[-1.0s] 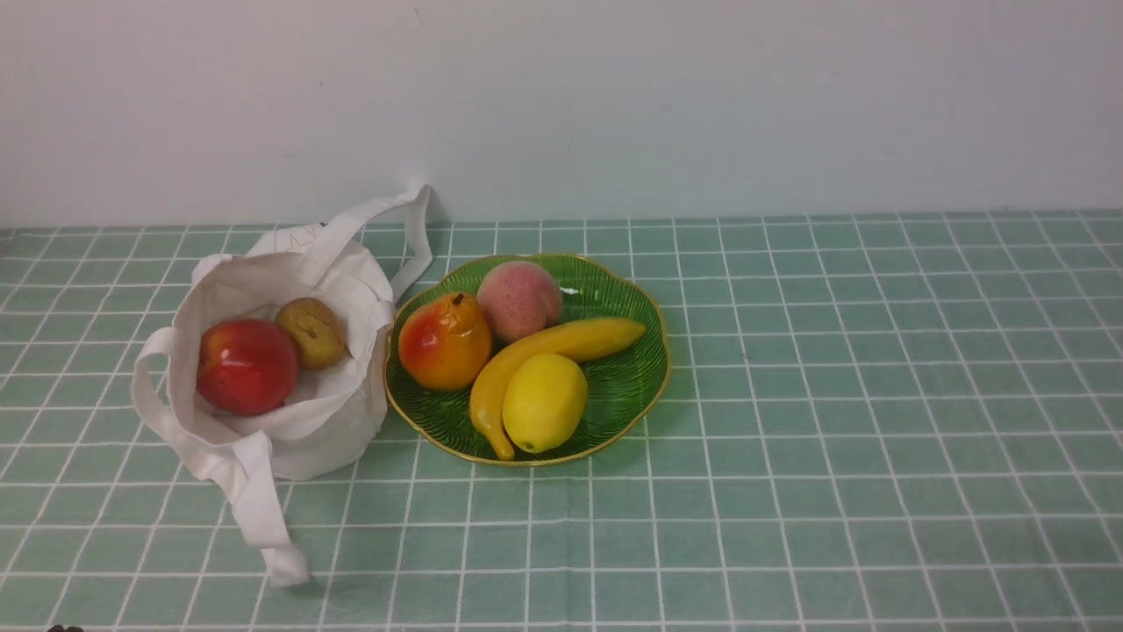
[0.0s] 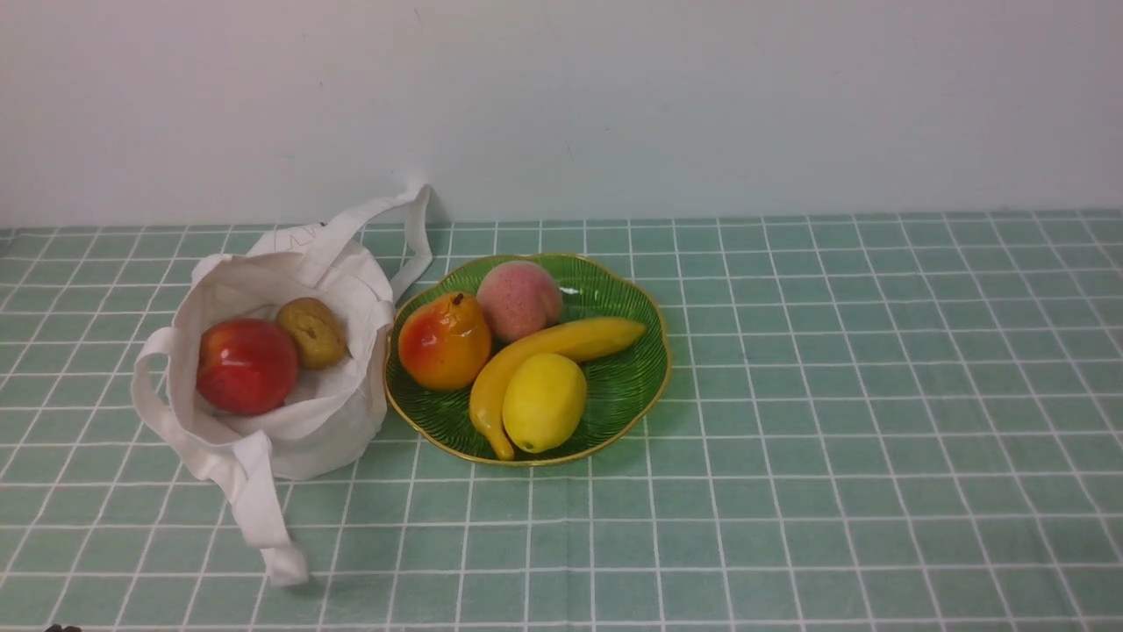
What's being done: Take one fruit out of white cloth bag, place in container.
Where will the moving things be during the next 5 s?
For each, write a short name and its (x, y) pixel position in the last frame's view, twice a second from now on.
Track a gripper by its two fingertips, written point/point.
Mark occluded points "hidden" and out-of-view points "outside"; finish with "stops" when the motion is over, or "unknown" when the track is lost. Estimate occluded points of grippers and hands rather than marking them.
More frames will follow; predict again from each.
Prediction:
brown kiwi fruit: (311, 334) (311, 334) (311, 334) (311, 334) (311, 334) (311, 334) (303, 326) (282, 307) (337, 297) (505, 300) (596, 341)
robot's left gripper: outside (15, 549)/(15, 549) outside (268, 330)/(268, 330) (320, 283)/(320, 283) (273, 273)/(307, 282) (279, 300)/(343, 315) (269, 339)/(326, 353) (252, 212)/(317, 228) (519, 214)/(570, 233) (597, 307)/(642, 329)

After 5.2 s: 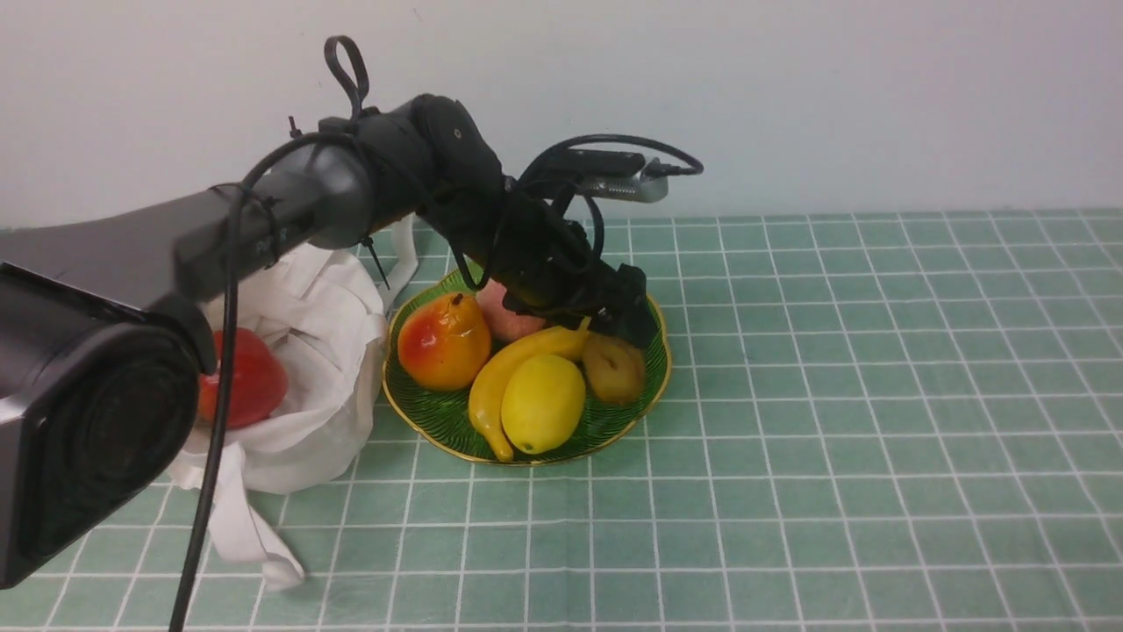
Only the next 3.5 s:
robot's left gripper: (589, 324)/(650, 340) (503, 229)/(507, 229) outside outside (23, 552)/(23, 552) outside stops

